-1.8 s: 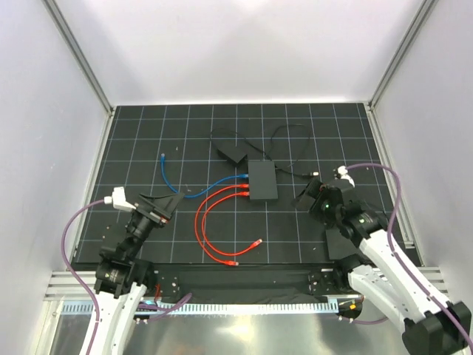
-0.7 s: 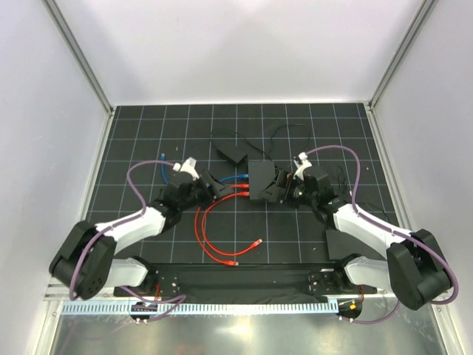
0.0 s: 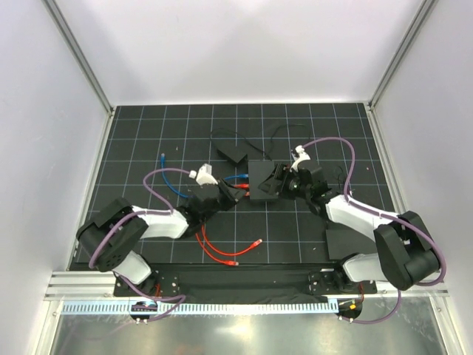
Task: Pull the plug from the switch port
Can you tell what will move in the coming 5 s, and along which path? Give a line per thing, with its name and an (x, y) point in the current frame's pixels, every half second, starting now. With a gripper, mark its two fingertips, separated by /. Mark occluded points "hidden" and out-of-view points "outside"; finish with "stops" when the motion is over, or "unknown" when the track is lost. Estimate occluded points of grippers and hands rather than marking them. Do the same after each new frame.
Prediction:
robot's right gripper: (260, 186)/(274, 189) (257, 177)/(272, 180) (258, 184)/(273, 186) (262, 186)/(273, 188) (262, 185)/(271, 186) (262, 185)/(271, 186) (263, 185)/(271, 186) (262, 184)/(270, 185) (262, 182)/(269, 182) (255, 182)/(262, 182) (246, 184)/(248, 183)

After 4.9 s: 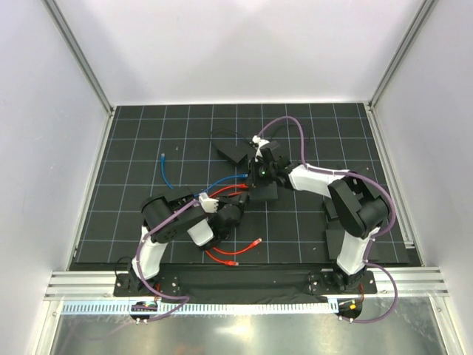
red ethernet cable: (225, 225) (223, 224) (222, 222) (203, 206) (149, 185) (111, 191) (115, 202) stops
robot's left gripper: (245, 194)/(246, 193) (242, 195)/(242, 193) (243, 199)/(243, 198) (245, 183)/(246, 182) (168, 153)/(169, 152) (153, 171)/(154, 170) (141, 179)/(148, 165) (162, 172)/(167, 163) (219, 186)/(226, 180) (239, 185)/(245, 180) (244, 186)/(248, 182)
robot's right gripper: (246, 184)/(248, 183) (249, 187)/(249, 187) (250, 191)/(252, 191) (265, 181)/(267, 181) (267, 181)/(269, 181) (268, 182)/(270, 182) (268, 185)/(270, 185) (273, 184)/(275, 184) (283, 184)/(291, 185) (280, 183)/(288, 185) (273, 185)/(278, 186)

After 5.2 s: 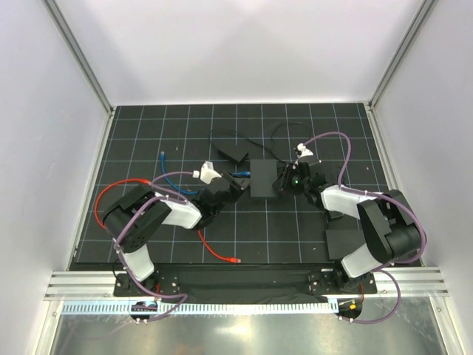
robot's right gripper: (274, 184)/(279, 185) (273, 185)/(278, 186) (272, 184)/(278, 185) (272, 184)/(278, 185) (272, 184)/(278, 185) (272, 183)/(277, 184) (273, 181)/(279, 182) (254, 173)/(257, 173) (248, 181)/(249, 181) (253, 178)/(253, 178) (245, 179)/(246, 179)

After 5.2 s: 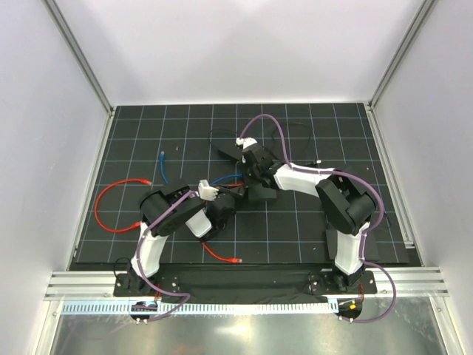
black network switch: (262, 179) (259, 183) (259, 182) (256, 184) (255, 187) (257, 192) (265, 200) (269, 203) (272, 201) (272, 198) (270, 194)
red ethernet cable: (217, 220) (215, 222) (215, 220) (212, 219) (207, 216) (201, 211) (200, 208) (205, 209) (208, 209) (209, 218) (220, 233)
blue ethernet cable: (197, 180) (195, 180) (194, 179) (193, 178) (191, 175) (193, 172) (203, 171) (209, 172) (212, 172) (209, 176) (205, 181)
robot's left gripper: (244, 186)/(244, 185) (241, 189)/(241, 187) (243, 186)/(243, 184) (236, 186)/(237, 185) (234, 187)/(234, 186) (216, 181)/(216, 181) (228, 188)/(228, 188) (245, 196)/(245, 196) (252, 199)/(252, 199) (255, 202)/(255, 202) (249, 205)/(251, 201)
robot's right gripper: (245, 179)/(246, 179) (244, 178)/(244, 177) (245, 180)/(246, 180) (241, 181)/(241, 180) (238, 182)/(238, 182) (241, 183)/(241, 183) (250, 192)/(254, 189) (269, 186)/(287, 183) (282, 207)/(298, 211) (273, 190)/(287, 193) (270, 187)/(282, 189)

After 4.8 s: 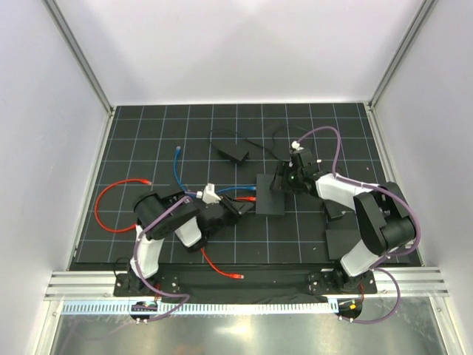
red ethernet cable: (220, 233) (220, 233) (220, 233) (218, 231) (218, 230) (218, 230) (217, 230) (213, 229) (207, 229) (176, 208) (128, 193)
robot's left gripper: (250, 205)/(251, 203) (250, 200)/(252, 196) (249, 199)/(250, 195) (249, 197)/(249, 196) (249, 196)/(249, 195) (249, 196)/(249, 195) (249, 196)/(249, 195) (234, 193)/(234, 192) (230, 196)/(230, 195) (212, 153)/(213, 152) (171, 175)/(172, 174)
robot's right gripper: (271, 187)/(284, 190) (269, 187)/(281, 189) (269, 187)/(280, 189) (269, 189)/(281, 190) (258, 176)/(273, 174) (250, 187)/(262, 184) (252, 191)/(264, 187) (255, 193)/(266, 189) (251, 190)/(266, 184) (261, 188)/(278, 183) (260, 187)/(277, 183)

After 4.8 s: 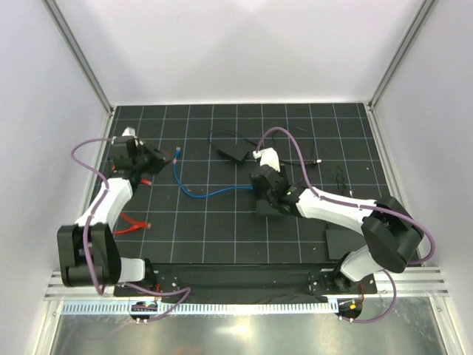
red ethernet cable: (129, 189) (124, 201) (128, 198) stops
robot's left gripper: (172, 160)/(172, 159) (164, 175)/(166, 174) (159, 173)/(167, 164) (214, 190)/(221, 185) (245, 196)/(251, 189) (250, 188)/(253, 182) (252, 193)/(256, 187) (251, 191)/(254, 185) (252, 190)/(254, 185) stops
robot's right gripper: (260, 187)/(277, 183) (259, 186)/(276, 182) (262, 186)/(279, 182) (281, 191)/(298, 191) (273, 192)/(289, 192) (271, 193)/(287, 193) (271, 194)/(287, 194) (271, 194)/(287, 194) (270, 193)/(285, 193) (270, 192)/(284, 192) (268, 181)/(284, 180)

